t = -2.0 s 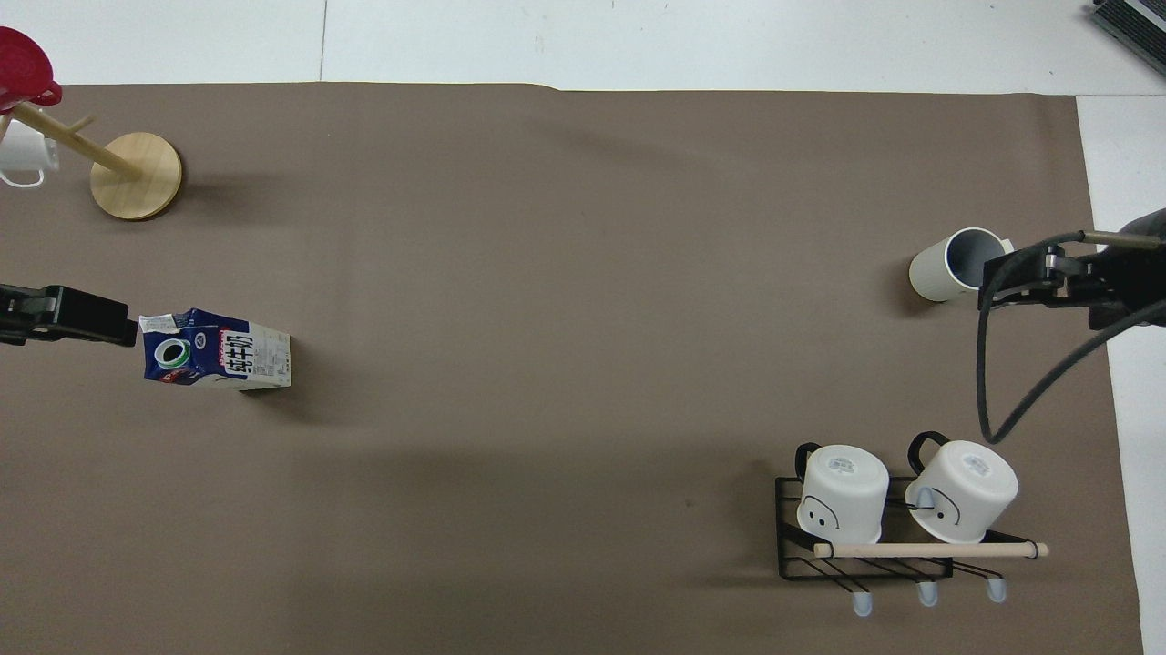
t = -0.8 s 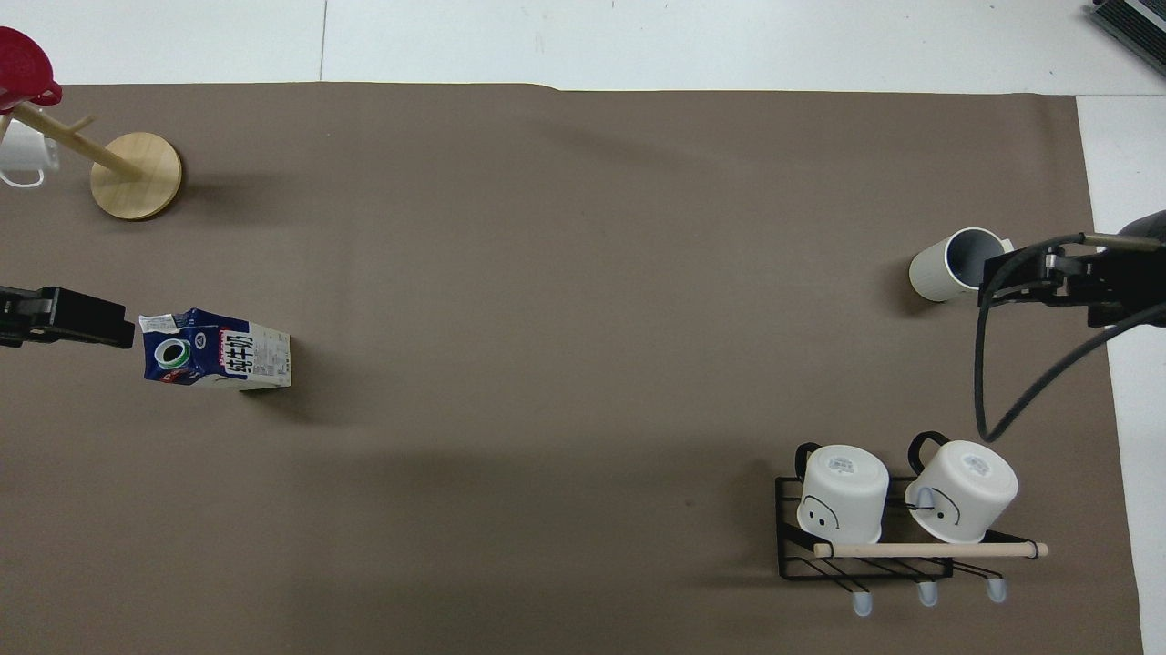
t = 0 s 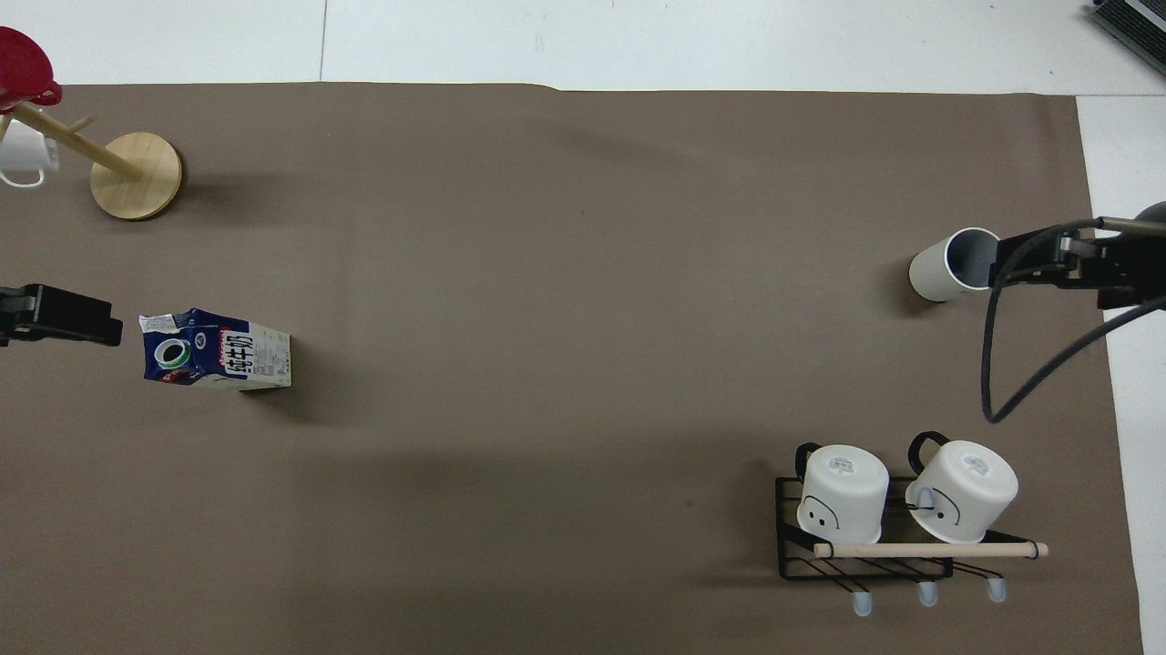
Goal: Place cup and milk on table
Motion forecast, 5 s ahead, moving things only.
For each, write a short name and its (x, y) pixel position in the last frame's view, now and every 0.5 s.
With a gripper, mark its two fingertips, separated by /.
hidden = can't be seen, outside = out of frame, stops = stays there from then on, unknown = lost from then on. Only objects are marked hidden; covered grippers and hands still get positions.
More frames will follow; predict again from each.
robot's right gripper: (1103, 295)/(999, 276) (1116, 291)/(1013, 271) (1114, 291)/(1011, 273) (1113, 291)/(1009, 273) (1109, 270)/(1009, 253) (1070, 242)/(984, 237) (1014, 253)/(940, 253) (994, 258)/(925, 260) (975, 269)/(910, 272) (967, 273)/(904, 276) (944, 275)/(919, 277)

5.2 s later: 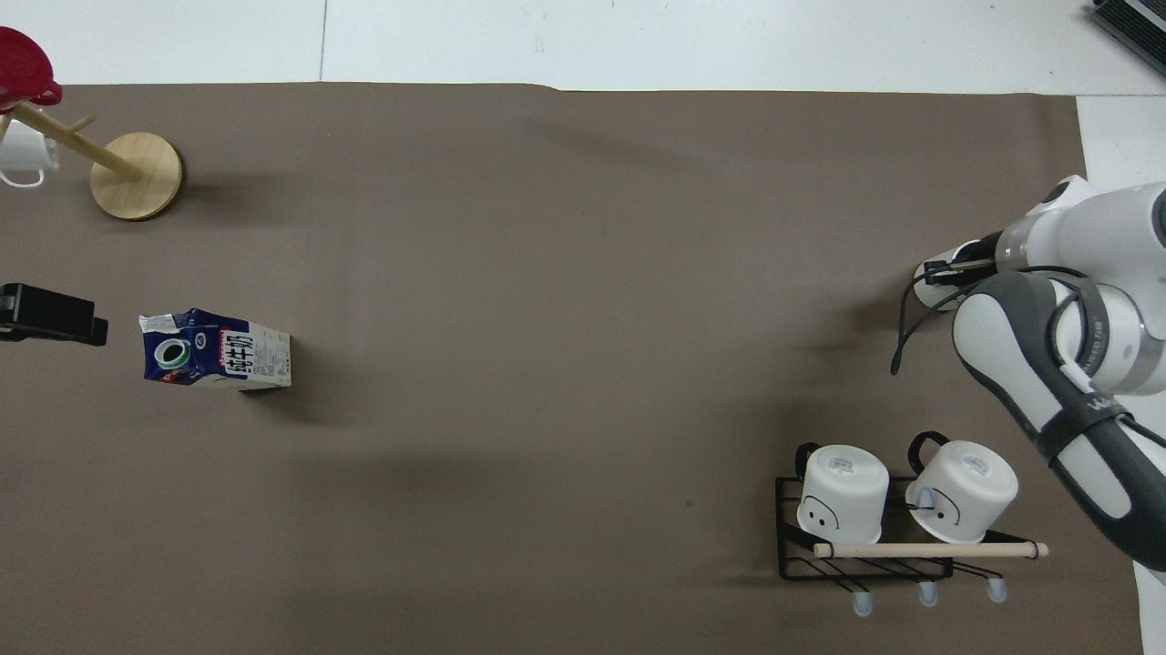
white cup with grey interior: (960, 269) (967, 262) (884, 262) (807, 273) hidden hidden hidden hidden (627, 357) stops
blue and white milk carton: (215, 351) (215, 351) (215, 351) (215, 351) (215, 351) (215, 351) (210, 349) (203, 345) (184, 330) (262, 332) (398, 360)
robot's left gripper: (92, 331)/outside (95, 332)/outside (122, 346)/(20, 349) (164, 354)/(72, 358) (189, 342)/(104, 346) (217, 337)/(139, 341) (200, 335)/(137, 337) (191, 336)/(153, 337) (163, 314)/(124, 315) (243, 310)/(203, 314) (400, 344)/(361, 350)
robot's right gripper: (941, 276)/(937, 276) (949, 263)/(945, 263) (862, 252)/(859, 253) (759, 280)/(755, 280) (676, 316)/(672, 316) (628, 340)/(624, 339) (604, 352)/(601, 351) (614, 352)/(574, 348) (675, 303)/(604, 289) (887, 245)/(803, 226) (1076, 238)/(976, 222)

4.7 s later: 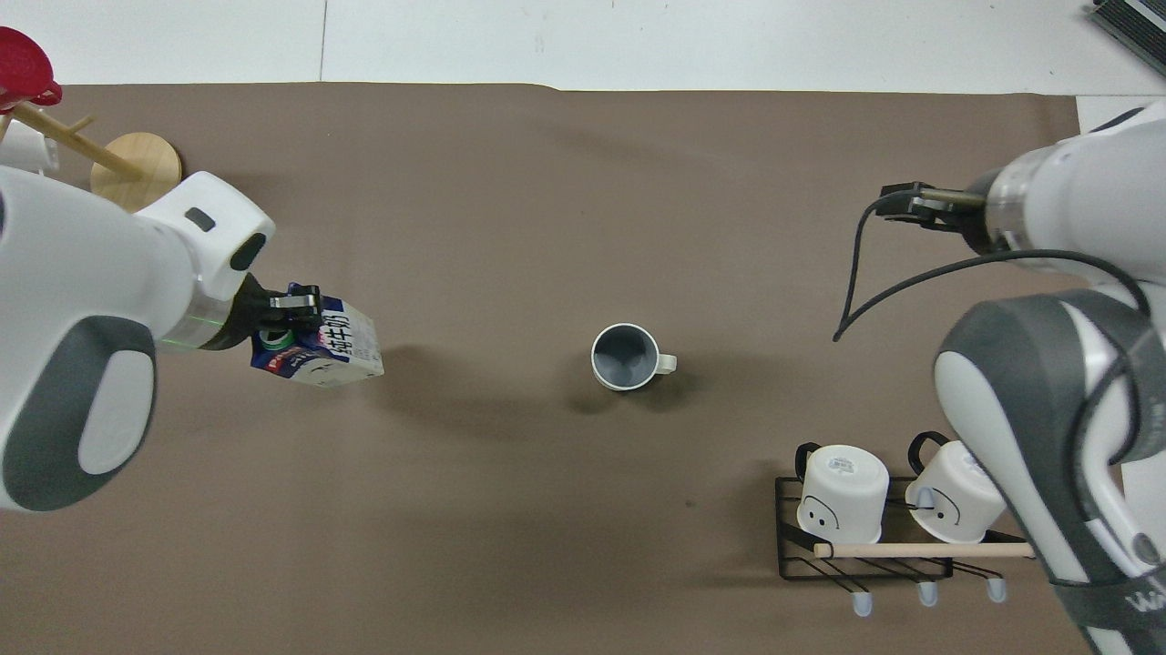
blue and white milk carton: (317, 338) (450, 374) (517, 383) (520, 378) (514, 376) stops
robot's left gripper: (308, 318)/(269, 324) (453, 359)/(415, 366) (528, 368)/(493, 375) (520, 364)/(486, 371) (510, 363)/(478, 368) (518, 361)/(470, 368) (533, 349)/(457, 360) (468, 301)/(383, 319) (344, 295)/(254, 299) (204, 273)/(108, 277) (179, 291)/(77, 294)
robot's right gripper: (983, 227)/(894, 209) (1115, 255)/(1005, 242) (1096, 279)/(991, 264) (1098, 279)/(993, 264) (1091, 289)/(987, 274) (1092, 289)/(988, 279) (1092, 288)/(988, 279) (1100, 289)/(995, 278) stops

